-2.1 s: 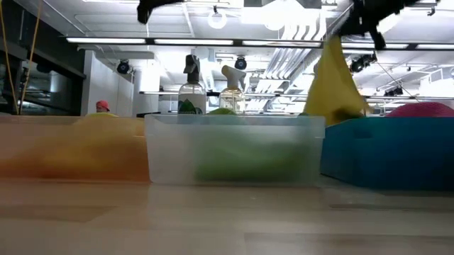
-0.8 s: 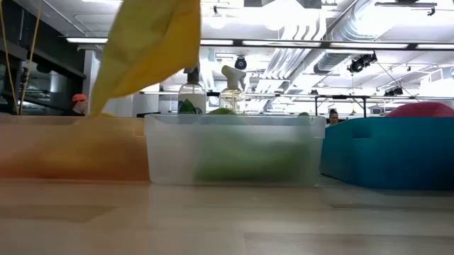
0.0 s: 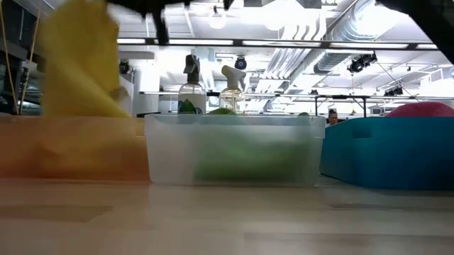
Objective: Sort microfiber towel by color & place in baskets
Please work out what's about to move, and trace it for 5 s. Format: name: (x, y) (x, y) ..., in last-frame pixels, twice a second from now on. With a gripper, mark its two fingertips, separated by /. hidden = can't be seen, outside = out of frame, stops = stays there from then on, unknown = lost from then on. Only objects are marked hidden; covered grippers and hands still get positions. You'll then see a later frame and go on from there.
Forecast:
yellow microfiber towel: (82, 78) (60, 115) (60, 114) (60, 114) (61, 114) (64, 115) (64, 118) (59, 123) (62, 132) (67, 136) (67, 135)
green microfiber towel: (316, 145) (316, 145) (316, 145) (316, 145) (316, 145) (316, 145) (316, 145) (316, 145) (319, 145) (324, 145) (325, 145)
clear plastic basket: (235, 149) (235, 149) (235, 149) (235, 149) (235, 149) (235, 149) (235, 149) (235, 149) (239, 150) (246, 150) (247, 150)
robot's left gripper: outside outside outside (109, 113)/(124, 106) (116, 142)/(117, 142) (124, 142)/(124, 142) (116, 104)/(116, 104) (93, 106)/(93, 106) (103, 159)/(103, 159) (135, 113)/(136, 113) (157, 14)/(157, 14)
robot's right gripper: outside (110, 96)/(111, 97) (156, 75)/(168, 89) (237, 30)/(245, 40) (251, 8)/(262, 18) (260, 5)/(270, 15) (264, 9)/(274, 16) (264, 9)/(274, 16) (264, 10)/(275, 16) (288, 26)/(299, 29) (330, 108)/(347, 111)

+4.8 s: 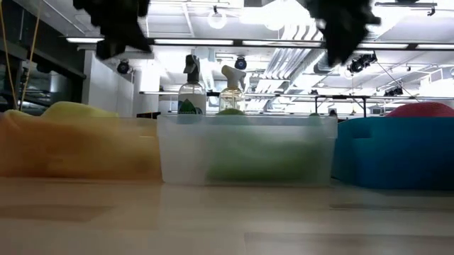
green microfiber towel: (325, 145) (325, 145) (325, 147) (326, 139) (281, 120) (240, 105) (241, 115) (235, 122) stops
robot's left gripper: (151, 53)/(151, 53) (158, 1)/(158, 1) (158, 1)/(158, 1) outside outside outside outside outside outside outside outside
robot's right gripper: (329, 68)/(341, 67) (319, 130)/(335, 134) (324, 169)/(338, 169) (328, 136)/(329, 136) (276, 26)/(276, 26) (259, 100)/(259, 101) (257, 101)/(266, 110) (246, 25)/(255, 49) (250, 50)/(262, 63) (250, 57)/(261, 67) (260, 31)/(269, 45)

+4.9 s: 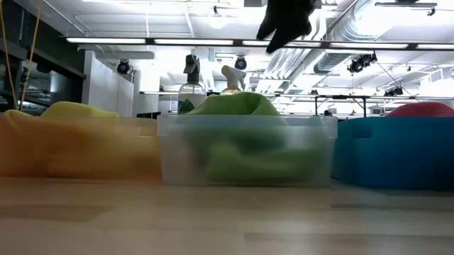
pink microfiber towel: hidden (174, 37) (308, 23) (372, 43) (397, 66) (422, 81) (416, 97) (410, 113) (426, 134) (430, 140) (429, 140)
robot's left gripper: outside outside outside outside outside (391, 79)/(400, 71) (315, 75)/(323, 58) (218, 67)/(221, 52) (186, 52)/(189, 35) (181, 4)/outside outside
robot's right gripper: (257, 42)/(267, 54) outside outside outside outside outside (345, 30)/(359, 39) (355, 68)/(372, 97) (396, 156)/(421, 155) (356, 93)/(379, 98) (308, 45)/(324, 56)

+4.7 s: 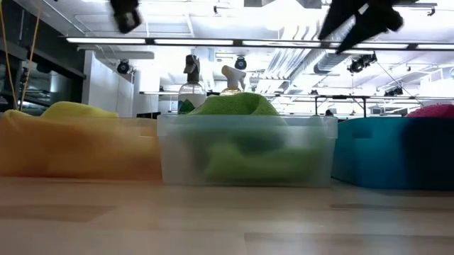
green microfiber towel: hidden hidden hidden hidden (245, 30) (262, 59) (255, 69) (245, 63) (249, 65) (254, 67) (257, 86)
robot's left gripper: outside outside outside outside outside outside (238, 35)/(238, 35) (246, 19)/(246, 19) (201, 63)/(201, 63) outside (265, 31)/(265, 31)
robot's right gripper: (319, 44)/(336, 57) (305, 52)/(321, 59) (305, 56)/(320, 62) (305, 57)/(320, 62) (305, 50)/(321, 55) (317, 27)/(334, 37) (321, 30)/(338, 38) stops

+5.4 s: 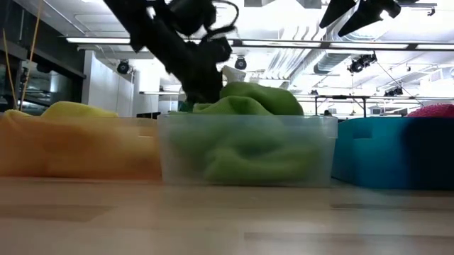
yellow microfiber towel: (67, 135) (67, 135) (67, 135) (67, 135) (67, 135) (67, 135) (67, 135) (67, 135) (66, 136) (65, 142) (70, 144)
yellow microfiber towel: hidden hidden hidden hidden hidden hidden hidden (53, 22) (120, 65) (105, 124) (107, 127)
robot's left gripper: (237, 114)/(237, 114) (236, 138)/(237, 137) (188, 66)/(189, 53) (96, 9)/outside outside outside outside outside (126, 18)/(126, 17) (111, 93)/(111, 93) (63, 150)/(63, 150)
robot's right gripper: (321, 28)/(339, 36) (321, 28)/(339, 37) (320, 27)/(339, 37) (320, 28)/(339, 37) (320, 36)/(338, 45) (321, 38)/(338, 46) (324, 39)/(341, 47) (322, 38)/(340, 46) stops

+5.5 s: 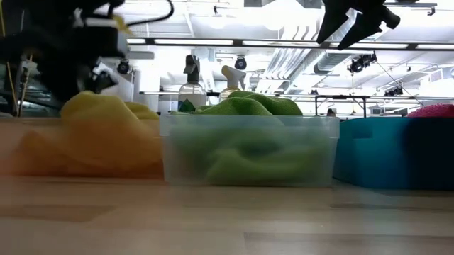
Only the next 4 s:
robot's left gripper: (96, 127)/(88, 126) (107, 81)/(98, 77) (128, 40)/(128, 39) (120, 56)/(120, 56) stops
robot's right gripper: (317, 44)/(338, 50) (321, 41)/(340, 47) (323, 44)/(336, 49) (333, 33)/(334, 34) (371, 44)/(371, 44) (360, 42)/(360, 42) (359, 60)/(359, 60) (357, 65)/(357, 65) (357, 65)/(357, 65)

